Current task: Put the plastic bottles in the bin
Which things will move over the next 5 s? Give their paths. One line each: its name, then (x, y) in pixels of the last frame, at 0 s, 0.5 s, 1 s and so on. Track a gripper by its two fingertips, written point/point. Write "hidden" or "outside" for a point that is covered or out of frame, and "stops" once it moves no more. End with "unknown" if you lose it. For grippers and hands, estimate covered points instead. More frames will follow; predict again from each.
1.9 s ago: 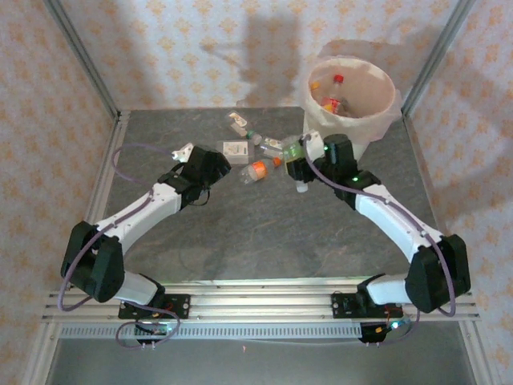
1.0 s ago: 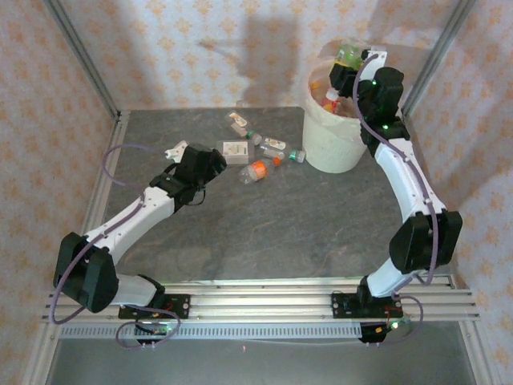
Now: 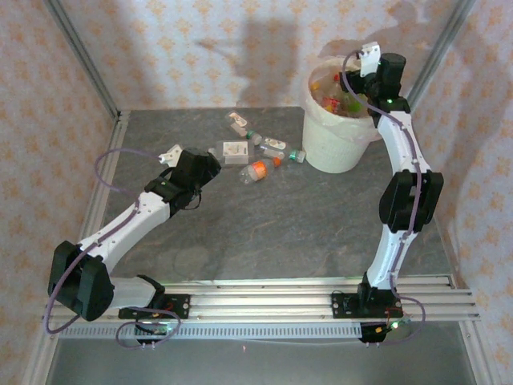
square clear bottle with white label: (234, 152) (234, 152) (234, 152) (235, 152) (235, 152) (242, 176) (250, 201) (253, 210) (253, 209) (247, 215) (245, 218)
robot's left gripper: (186, 180)/(209, 162) (190, 182)/(213, 164) (203, 174)/(222, 154) (223, 139)/(243, 123) (225, 145)/(246, 132) (214, 173)/(236, 159) (232, 201)/(256, 190) (245, 199)/(273, 197) (231, 180)/(257, 173) (233, 200)/(258, 191) (230, 208)/(253, 195)
robot's right gripper: (344, 72)/(369, 64) (355, 64)/(388, 64) (323, 100)/(353, 95) (322, 126)/(350, 123) (323, 133)/(352, 130) (322, 137)/(350, 134) (318, 138)/(345, 137) (309, 152)/(334, 149) (268, 214)/(287, 199) (253, 219)/(271, 215) (256, 211)/(276, 208)

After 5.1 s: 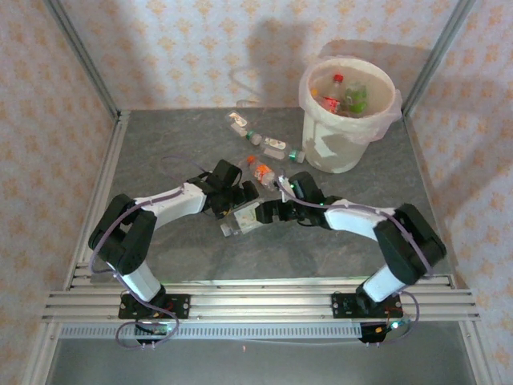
square clear bottle with white label: (245, 218) (247, 217) (261, 218) (274, 219) (285, 220) (282, 221) (281, 221) (282, 191) (284, 153) (295, 123) (319, 104)
robot's left gripper: (230, 208)/(253, 196) (230, 209)/(253, 195) (248, 210)/(269, 195) (264, 213)/(283, 197) (271, 216)/(289, 202) (245, 207)/(265, 193) (234, 218)/(255, 204) (225, 219)/(248, 206) (227, 213)/(249, 200) (229, 208)/(251, 193) (229, 208)/(251, 193)
robot's right gripper: (257, 214)/(277, 209) (247, 237)/(265, 230) (261, 210)/(284, 207) (288, 202)/(313, 205) (293, 205)/(316, 216) (273, 208)/(299, 217) (271, 211)/(298, 218) (275, 214)/(296, 219) (276, 190)/(297, 193) (284, 93)/(306, 95) (344, 57)/(367, 60)

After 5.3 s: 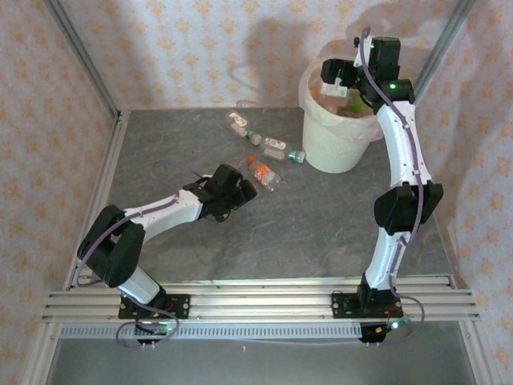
orange-label bottle with orange cap: (264, 173) (264, 173) (264, 173) (261, 171) (258, 168) (256, 162) (257, 140) (284, 100) (315, 105) (347, 109) (366, 111)
robot's left gripper: (228, 209)/(250, 193) (228, 209)/(250, 193) (222, 201)/(245, 185) (190, 185)/(211, 163) (176, 186)/(199, 166) (178, 181)/(203, 165) (183, 182)/(208, 167) (186, 183)/(210, 168) (189, 182)/(214, 167) (190, 183)/(214, 168) (199, 168)/(223, 153)
robot's right gripper: (326, 68)/(354, 71) (326, 69)/(355, 72) (288, 111)/(314, 104) (251, 174)/(274, 165) (253, 186)/(276, 177) (254, 178)/(269, 176) (251, 154)/(266, 152) (282, 114)/(299, 112) (346, 81)/(364, 86) (355, 89)/(379, 95) (364, 91)/(396, 101)

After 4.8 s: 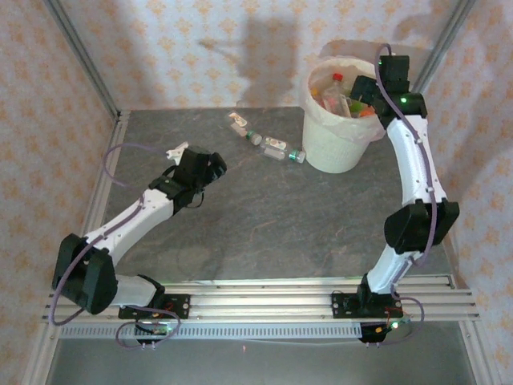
clear bottle with green neck band: (243, 128) hidden hidden hidden hidden hidden hidden (245, 130) (266, 127) (273, 128) (279, 130)
robot's left gripper: (192, 177)/(216, 162) (216, 146)/(240, 132) (232, 140)/(254, 128) (237, 144)/(257, 134) (237, 143)/(249, 137) (237, 147)/(246, 144) (226, 164)/(236, 161) (239, 153)/(249, 152) (258, 151)/(267, 154) (263, 152)/(272, 155) (269, 153)/(277, 156)
robot's right gripper: (362, 88)/(392, 97) (334, 106)/(363, 114) (309, 138)/(334, 143) (314, 142)/(340, 147) (317, 147)/(344, 152) (318, 151)/(345, 156) (318, 149)/(344, 156) (310, 140)/(330, 148) (283, 121)/(297, 129) (277, 114)/(292, 124) (277, 116)/(288, 121)

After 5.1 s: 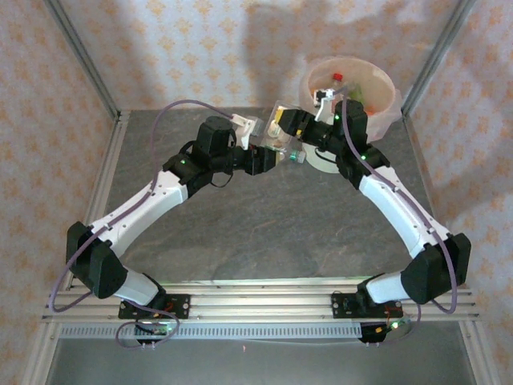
clear bottle with green neck band: (280, 130) (302, 124) (347, 99) (362, 89) (362, 101) (366, 106) hidden (365, 109) stops
clear bottle with green neck band: (281, 151) (281, 151) (281, 151) (281, 151) (281, 151) (281, 151) (281, 151) (281, 151) (281, 152) (277, 159) (275, 140)
robot's left gripper: (269, 152)/(279, 156) (266, 149)/(284, 160) (267, 151)/(283, 164) (264, 150)/(279, 167) (263, 149)/(279, 166) (263, 149)/(279, 165) (253, 148)/(268, 162) (228, 156)/(245, 169) (231, 165)/(245, 181) (229, 171)/(241, 192) (231, 172)/(243, 192)
robot's right gripper: (278, 116)/(288, 120) (302, 106)/(316, 109) (354, 77)/(370, 84) (372, 69)/(385, 80) (360, 76)/(379, 91) (365, 73)/(392, 85) (283, 115)/(307, 100) (266, 151)/(283, 133) (267, 161)/(281, 143) (273, 169)/(280, 159) (268, 155)/(276, 145)

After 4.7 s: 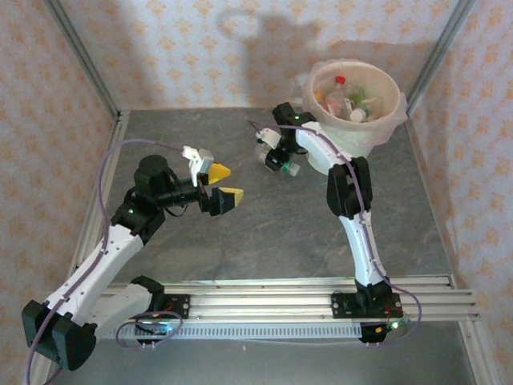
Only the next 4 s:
clear bottle with green neck band: (276, 160) (274, 127) (340, 60) (357, 76) (370, 88) stops
robot's left gripper: (230, 171)/(242, 191) (226, 169)/(243, 185) (206, 161)/(232, 162) (187, 163)/(216, 158) (169, 162)/(199, 155) (131, 169)/(163, 159) (125, 188)/(154, 178) (144, 184)/(171, 178) (151, 183)/(178, 178)
robot's right gripper: (271, 166)/(278, 157) (269, 134)/(279, 123) (332, 62)/(351, 55) (354, 77)/(380, 65) (359, 80)/(397, 68) (373, 129)/(411, 133) (373, 167)/(404, 179) (353, 173)/(381, 181) (348, 183)/(374, 189)

